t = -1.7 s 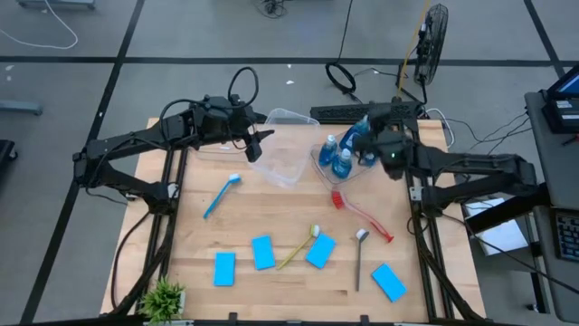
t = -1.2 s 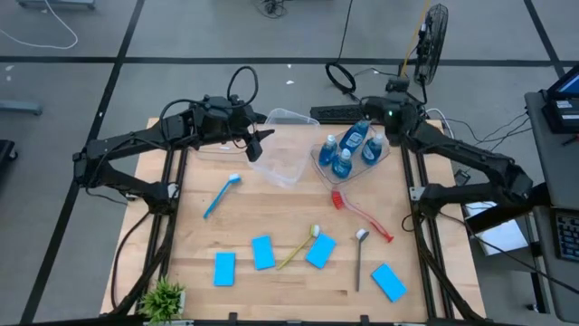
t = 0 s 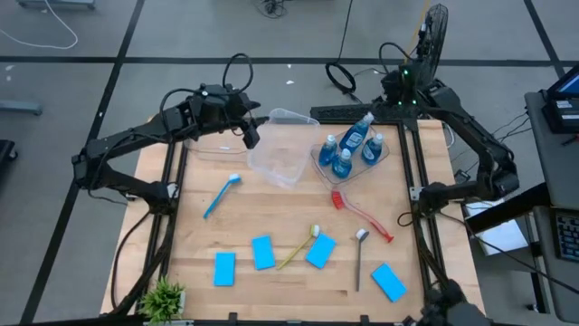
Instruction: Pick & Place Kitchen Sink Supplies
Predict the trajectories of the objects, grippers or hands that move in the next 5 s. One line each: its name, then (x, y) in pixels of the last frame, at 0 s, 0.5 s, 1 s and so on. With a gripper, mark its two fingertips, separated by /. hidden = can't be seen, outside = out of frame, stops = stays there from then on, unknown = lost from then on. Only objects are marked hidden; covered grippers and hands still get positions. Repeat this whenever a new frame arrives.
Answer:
robot's left gripper: (261, 104)/(268, 116) (258, 99)/(265, 110) (259, 95)/(267, 106) stops
robot's right gripper: (374, 100)/(384, 92) (368, 106)/(377, 100) (372, 109)/(381, 102) (370, 115)/(379, 105) (366, 118)/(375, 109) (363, 121)/(372, 113) stops

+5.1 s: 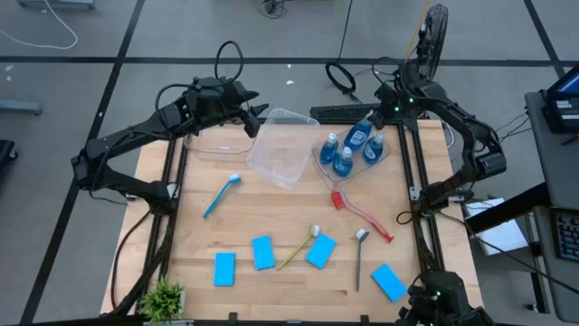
robot's left gripper: (260, 93)/(268, 104) (260, 93)/(268, 104) (260, 93)/(268, 104) (260, 93)/(268, 104) (259, 94)/(267, 105) (257, 116)/(263, 128) (255, 158)/(259, 171) (246, 189)/(250, 203) (240, 193)/(246, 206) (241, 181)/(248, 192) (237, 179)/(245, 190)
robot's right gripper: (369, 117)/(373, 113) (366, 117)/(370, 112) (362, 124)/(365, 118) (361, 126)/(365, 119) (367, 118)/(375, 105) (373, 143)/(379, 129) (369, 186)/(371, 172) (368, 214)/(370, 200) (369, 219)/(374, 206) (363, 216)/(367, 203) (363, 215)/(367, 202)

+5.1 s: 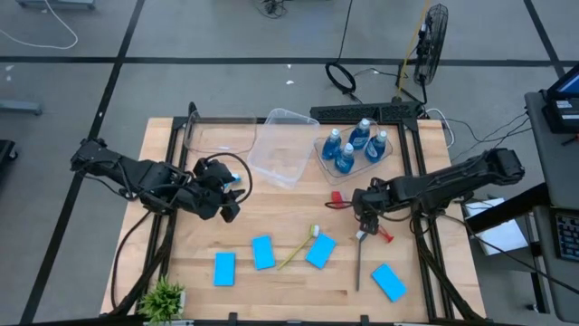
red dish brush: (360, 215) (360, 215) (360, 214) (355, 211) (341, 199) (327, 184) (319, 173) (319, 170) stops
robot's left gripper: (237, 179)/(245, 190) (238, 179)/(245, 190) (238, 179)/(246, 191) (238, 179)/(245, 191) (241, 175)/(249, 187) (262, 161)/(270, 173) (296, 161)/(305, 176) (310, 155)/(320, 172) (315, 153)/(325, 169) (321, 161)/(325, 168) (323, 163)/(324, 165)
robot's right gripper: (362, 216)/(366, 202) (362, 221)/(366, 208) (364, 217)/(366, 211) (361, 212)/(362, 211) (337, 205)/(338, 203) (320, 186)/(320, 184) (314, 175)/(314, 174) stops

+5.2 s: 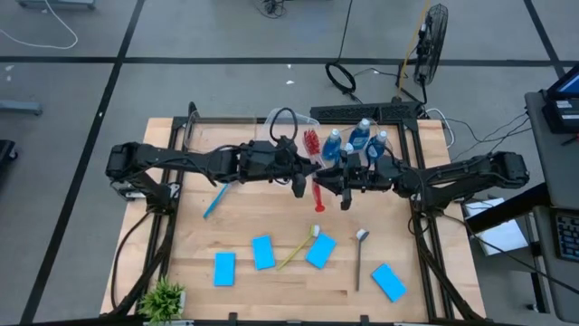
red dish brush: (315, 168) (277, 131) (276, 137) (274, 143) (274, 148) (275, 148) (277, 150) (279, 155) stops
robot's left gripper: (319, 159)/(320, 161) (279, 128)/(281, 129) (273, 130)/(275, 131) (271, 150)/(273, 151) (274, 145)/(277, 145) (285, 150)/(287, 149) (273, 150)/(277, 150) (275, 150)/(279, 149) (260, 136)/(265, 137) (242, 148)/(246, 151) (237, 185)/(241, 190)
robot's right gripper: (313, 182)/(313, 178) (320, 191)/(320, 181) (327, 189)/(327, 180) stops

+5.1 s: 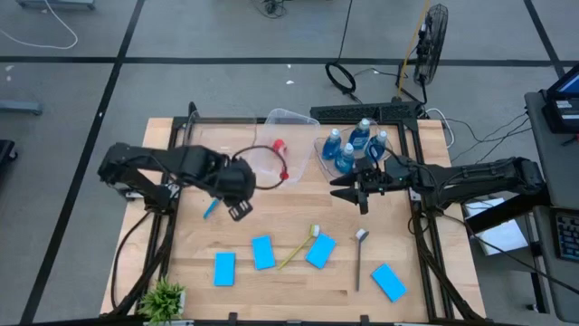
blue dish brush: (223, 194) (223, 194) (223, 194) (223, 194) (223, 194) (223, 194) (223, 194) (223, 194) (219, 192) (218, 196) (227, 180)
robot's left gripper: (233, 190)/(236, 195) (215, 185)/(219, 189) (210, 175)/(214, 178) (210, 173)/(217, 179) (213, 179)/(225, 190) (208, 185)/(220, 193) (211, 189)/(222, 198) (211, 193)/(223, 202) (213, 197)/(216, 199) (212, 203)/(213, 204) (233, 201)/(233, 202)

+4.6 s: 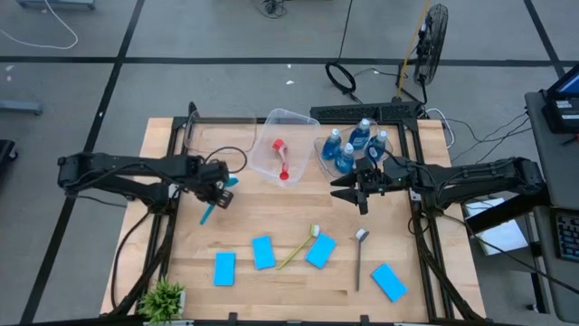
blue dish brush: (218, 197) (229, 176) (239, 155) (246, 138) (265, 126) (279, 122) (279, 130) (276, 136) (276, 139) (278, 141) (286, 145)
robot's left gripper: (215, 203)/(215, 203) (239, 199)/(239, 199) (250, 169)/(249, 170) (251, 139)/(251, 139) (268, 125)/(268, 126) (285, 126)/(286, 126) (274, 136)/(275, 136) (277, 145)/(278, 145) (278, 146)/(279, 146) (274, 145)/(275, 144) (281, 150)/(283, 149)

